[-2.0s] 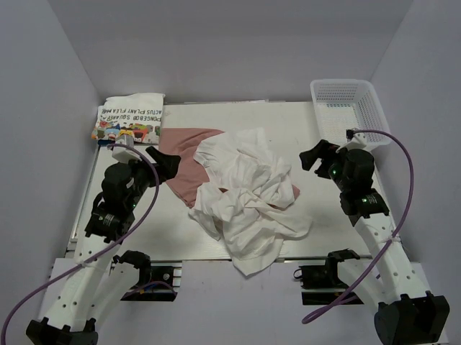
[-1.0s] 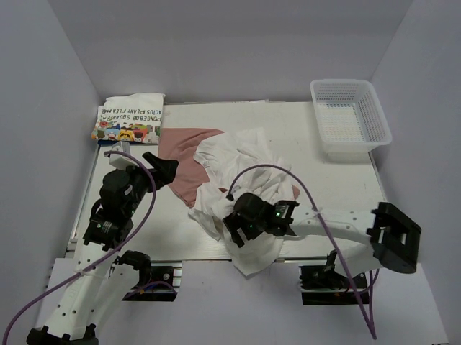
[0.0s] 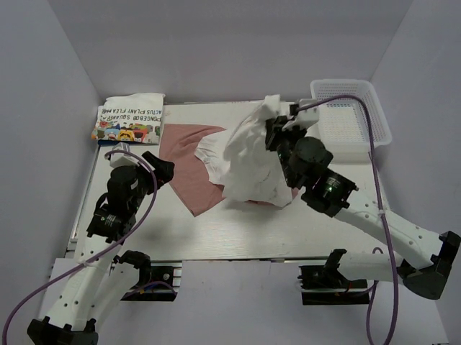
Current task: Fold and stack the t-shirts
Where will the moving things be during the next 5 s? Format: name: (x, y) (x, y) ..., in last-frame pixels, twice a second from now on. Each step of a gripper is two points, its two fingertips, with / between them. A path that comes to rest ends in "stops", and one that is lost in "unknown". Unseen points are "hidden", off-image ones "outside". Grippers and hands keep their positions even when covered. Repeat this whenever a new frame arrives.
white t-shirt: (256, 155) (336, 83) (363, 88) (353, 115) stops
white t-shirt: (244, 165) (244, 165) (244, 165) (244, 165) (244, 165) (263, 143) (298, 99) (348, 89) (349, 107) (349, 114) (349, 114)
robot's left gripper: (154, 174)/(172, 163) (147, 176)/(166, 162) (149, 179)/(169, 165) (153, 178)/(173, 164) (154, 182)/(173, 169) (154, 186)/(173, 172) (156, 188)/(175, 174) (156, 192)/(176, 178) (173, 207)/(193, 196) (184, 220)/(203, 211) (196, 209)/(196, 209)
robot's right gripper: (269, 117)/(273, 117) (342, 16)/(345, 16) (367, 54)/(370, 54) (329, 95)/(351, 97) (252, 136)/(273, 128) (254, 160)/(255, 160) (322, 53)/(324, 54) (390, 40)/(392, 40) (350, 112)/(369, 119) (326, 89)/(351, 94) (277, 167)/(298, 167)

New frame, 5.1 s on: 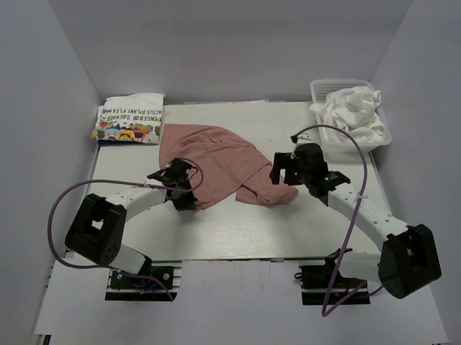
pink printed t-shirt: (220, 167) (225, 160) (227, 159) (239, 155) (245, 154) (253, 176) (251, 177) (249, 178) (249, 178) (249, 178) (248, 171)
robot's left gripper: (194, 207)/(194, 207) (186, 172)/(186, 172) (183, 164)/(183, 164) (155, 118)/(155, 118) (69, 111)/(69, 111) (130, 101)/(130, 101) (153, 163)/(172, 154) (157, 209)/(178, 197) (170, 242)/(185, 230) (180, 225)/(180, 225) (178, 199)/(178, 199)
robot's right gripper: (271, 175)/(292, 174) (282, 204)/(300, 205) (289, 193)/(289, 193) (325, 139)/(325, 139) (435, 101)/(435, 101) (356, 84)/(356, 84) (290, 153)/(312, 155) (294, 178)/(315, 185) (312, 206)/(332, 219) (308, 219)/(327, 234) (313, 211)/(313, 211)

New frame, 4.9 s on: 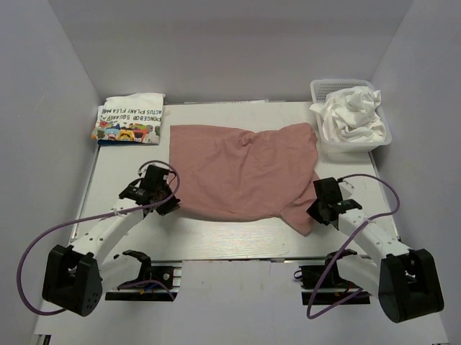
pink printed t-shirt: (248, 175) (251, 142) (260, 133) (268, 172) (248, 208) (244, 208) (244, 208) (243, 204) (242, 204) (242, 194) (242, 178)
robot's left gripper: (178, 206)/(178, 206) (161, 122)/(161, 122) (83, 81)/(83, 81) (95, 77)/(95, 77) (152, 147)/(167, 139) (154, 148)/(174, 138) (166, 179)/(186, 170) (161, 186)/(181, 177) (161, 171)/(181, 163) (168, 162)/(188, 154) (163, 140)/(182, 133)
robot's right gripper: (313, 213)/(313, 213) (348, 127)/(348, 127) (433, 62)/(433, 62) (442, 40)/(442, 40) (286, 130)/(305, 130) (278, 143)/(299, 145) (271, 154)/(290, 158) (261, 103)/(279, 108) (285, 147)/(305, 152) (291, 165)/(311, 169) (280, 133)/(298, 133)

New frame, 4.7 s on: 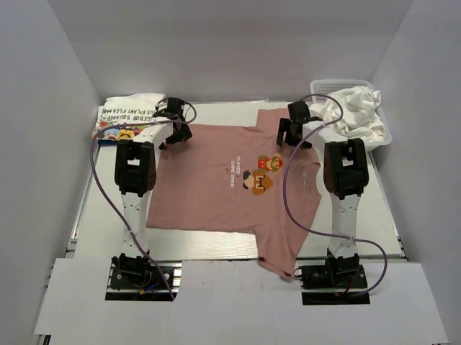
pink printed t-shirt: (241, 184) (243, 171) (243, 171) (243, 171) (243, 171) (243, 171) (242, 168) (239, 157) (236, 148) stops
robot's left gripper: (165, 148)/(183, 141) (167, 136)/(186, 131) (144, 183)/(163, 168) (143, 224)/(157, 208) (155, 210)/(155, 210) (154, 210)/(154, 210) (154, 204)/(154, 204) (155, 177)/(155, 177) (155, 162)/(155, 162) (146, 165)/(158, 148) (141, 167)/(156, 151)
robot's right gripper: (282, 145)/(302, 147) (277, 128)/(295, 124) (270, 154)/(291, 153) (277, 190)/(299, 191) (271, 229)/(294, 226) (278, 256)/(294, 252) (287, 234)/(287, 234) (284, 182)/(284, 182) (289, 151)/(289, 151) (274, 139)/(294, 141) (260, 152)/(278, 154)

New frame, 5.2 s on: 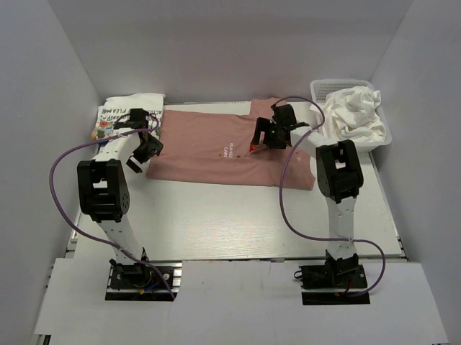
pink printed t-shirt: (236, 146) (235, 145) (235, 145) (237, 166) (237, 190) (237, 190) (237, 190) (237, 190) (237, 190) (237, 194) (237, 203)
robot's left gripper: (141, 171)/(157, 156) (143, 164)/(159, 149) (168, 164)/(184, 151) (165, 195)/(183, 182) (155, 192)/(174, 178) (141, 164)/(157, 150) (145, 165)/(157, 155) (151, 158)/(153, 157) (152, 159)/(152, 159) (148, 171)/(148, 171) (146, 186)/(146, 186)
robot's right gripper: (253, 143)/(270, 146) (253, 126)/(271, 130) (275, 170)/(293, 176) (287, 198)/(306, 207) (292, 181)/(313, 189) (285, 132)/(306, 139) (275, 119)/(295, 123) (266, 121)/(284, 123) (274, 129)/(274, 129) (283, 136)/(283, 136) (307, 160)/(307, 160)

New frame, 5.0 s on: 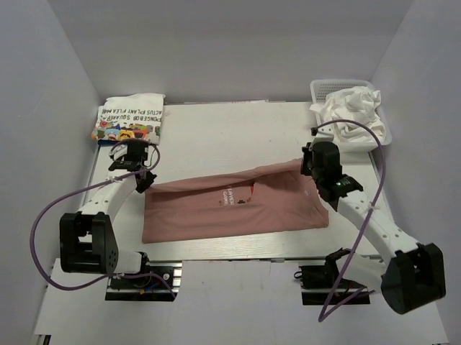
robot's left gripper: (147, 185)/(147, 185) (140, 208)/(147, 200) (138, 213)/(151, 196) (158, 210)/(158, 210) (154, 190)/(154, 190) (161, 209)/(161, 209) (161, 210)/(161, 210) (159, 210)/(159, 210) (157, 211)/(157, 211) stops
robot's right gripper: (306, 158)/(306, 158) (311, 187)/(325, 191) (293, 185)/(314, 191) (277, 184)/(297, 187) (272, 182)/(292, 184) (264, 180)/(282, 180) (269, 174)/(289, 174) (265, 187)/(284, 186) (266, 187)/(279, 187) (263, 188)/(277, 187) (271, 189)/(271, 189)

